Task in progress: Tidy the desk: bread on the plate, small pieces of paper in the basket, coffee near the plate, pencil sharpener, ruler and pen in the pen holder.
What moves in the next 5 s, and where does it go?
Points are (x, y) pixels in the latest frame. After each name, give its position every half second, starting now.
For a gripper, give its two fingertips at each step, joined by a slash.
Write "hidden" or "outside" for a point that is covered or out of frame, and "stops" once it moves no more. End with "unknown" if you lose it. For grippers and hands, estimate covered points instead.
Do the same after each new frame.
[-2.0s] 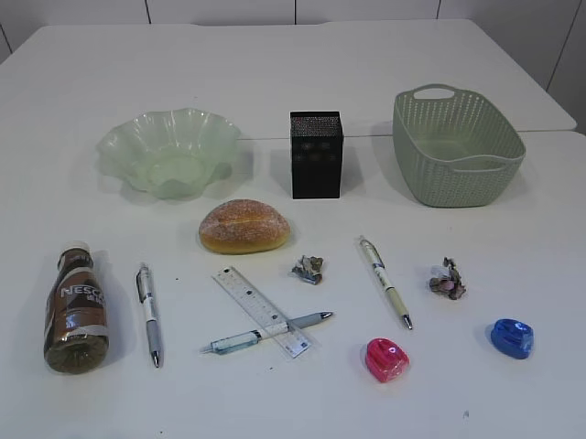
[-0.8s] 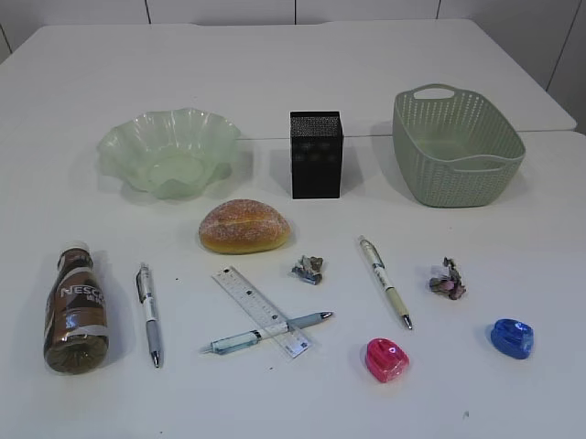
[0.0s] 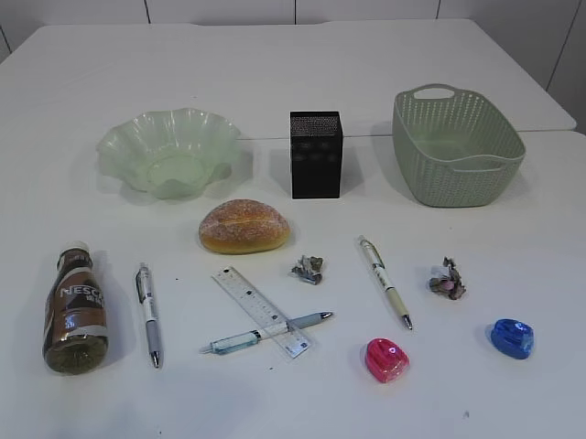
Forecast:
robot's left gripper: outside outside outside/(35, 120) (99, 118)/(134, 136) (130, 114)/(161, 133) (168, 133)/(192, 155) (203, 168)/(228, 192) (222, 191)/(249, 219) (223, 191)/(247, 219) (228, 179)/(257, 211) (232, 190)/(260, 222)
robot's right gripper: outside outside outside outside outside outside (580, 267)/outside stops

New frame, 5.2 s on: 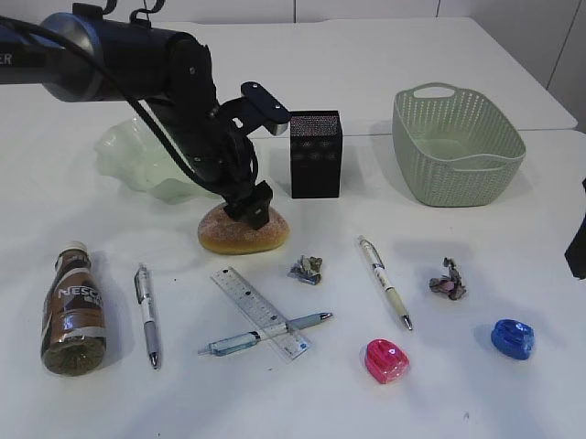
sugared bread roll: (244, 226) (237, 228) (235, 230) (237, 222) (245, 199) (245, 112) (216, 78) (179, 101) (168, 124) (174, 144) (176, 148)
robot's left gripper: (233, 189)/(261, 220) (235, 208)/(261, 239) (240, 218)/(253, 233) (239, 223)/(250, 235) (249, 195)/(262, 205) (255, 89)/(270, 98) (170, 26)/(190, 33) (148, 68)/(167, 71) (168, 119)/(186, 122) (159, 116)/(195, 121) (155, 128)/(193, 133)
robot's right gripper: (577, 268)/outside (576, 267)/outside (572, 260)/outside (572, 260)/outside (572, 260)/outside (569, 249)/outside (568, 245)/outside (568, 245)/outside (569, 248)/outside (572, 253)/outside (571, 252)/outside

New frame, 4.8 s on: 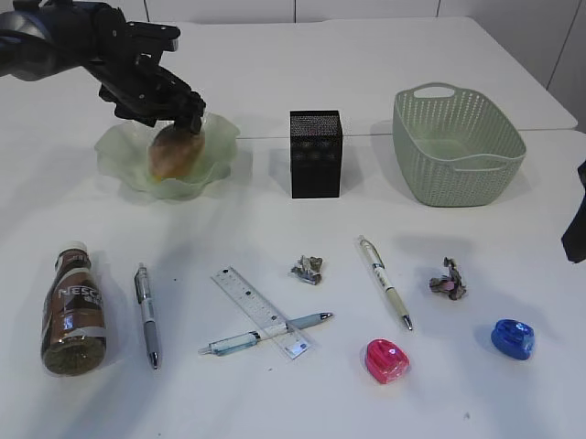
robot's left gripper: (158, 121)/(195, 127) (147, 106)/(186, 111) (102, 104)/(146, 112) (76, 49)/(124, 57) (54, 6)/(104, 12) stops
robot's right gripper: (572, 253)/outside (570, 251)/outside (544, 268)/outside (510, 264)/(564, 271) (462, 254)/(510, 252) (452, 256)/(495, 245) (442, 262)/(484, 252) (437, 286)/(477, 276) (431, 285)/(470, 275) (428, 292)/(468, 283) (442, 289)/(453, 287)

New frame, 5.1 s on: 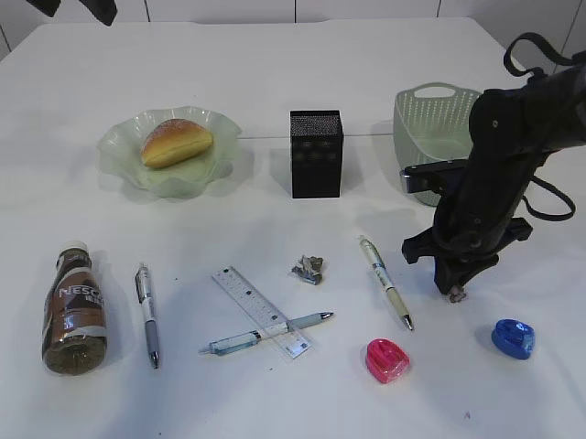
pinkish crumpled paper: (454, 286) (459, 270) (440, 174) (461, 99) (494, 116) hidden hidden hidden hidden hidden hidden
robot's left gripper: (56, 7)/(103, 12) (58, 7)/(105, 12) (64, 8)/(111, 12) (64, 8)/(111, 12) (72, 9)/(118, 12) (72, 9)/(118, 12) (72, 9)/(118, 12) (72, 9)/(118, 12) (80, 10)/(125, 11) (88, 11)/(133, 10) (96, 11)/(141, 8)
robot's right gripper: (443, 289)/(452, 288) (447, 270)/(455, 268) (426, 159)/(434, 159) (457, 95)/(465, 93) (488, 117)/(496, 115) (460, 125)/(493, 119) (462, 104)/(507, 100) (435, 77)/(476, 78) (334, 145)/(375, 139) (318, 199)/(358, 190) (304, 244)/(343, 237)

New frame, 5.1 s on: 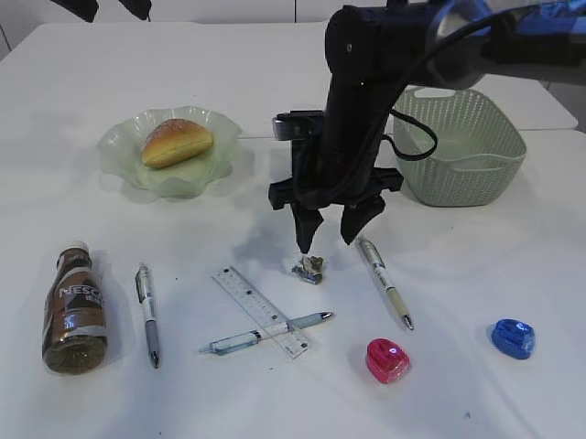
grey crumpled paper: (308, 269) (308, 269) (308, 269) (309, 269) (312, 268) (314, 269) (318, 269) (311, 223) (355, 174) (424, 135) hidden
robot's right gripper: (304, 246)/(343, 239) (299, 267)/(337, 261) (290, 254)/(327, 249) (288, 256)/(325, 251) (292, 275)/(328, 269) (304, 275)/(319, 272) (317, 276)/(321, 275) (302, 227)/(306, 226) (355, 170)/(359, 170) (447, 111)/(451, 111) (466, 125)/(474, 125)

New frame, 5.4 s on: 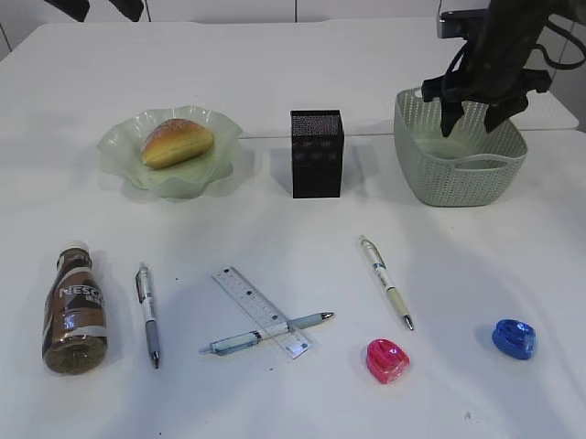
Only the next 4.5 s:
robot's left gripper: (87, 11)/(133, 9) outside outside/(54, 16) outside/(60, 155) (30, 218)/(88, 208) (18, 243)/(76, 235) (12, 270)/(69, 261) (43, 282)/(97, 269) (42, 288)/(96, 275) (40, 296)/(93, 283)
robot's right gripper: (451, 135)/(491, 131) (453, 112)/(495, 110) (477, 65)/(526, 68) (489, 97)/(542, 102) (483, 100)/(535, 107) stops

